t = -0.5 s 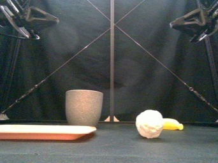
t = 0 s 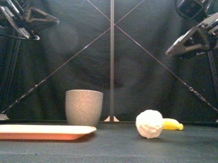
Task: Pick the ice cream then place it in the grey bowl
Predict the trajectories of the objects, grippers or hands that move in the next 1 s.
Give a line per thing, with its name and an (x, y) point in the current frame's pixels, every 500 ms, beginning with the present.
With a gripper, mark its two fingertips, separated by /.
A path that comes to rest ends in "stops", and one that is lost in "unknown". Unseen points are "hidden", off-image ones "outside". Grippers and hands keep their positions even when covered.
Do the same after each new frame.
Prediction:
white toy ice cream cone: (150, 124) (150, 124) (145, 125)
right gripper: (167, 53)/(168, 55) (161, 90)/(143, 97) (162, 131)/(141, 123)

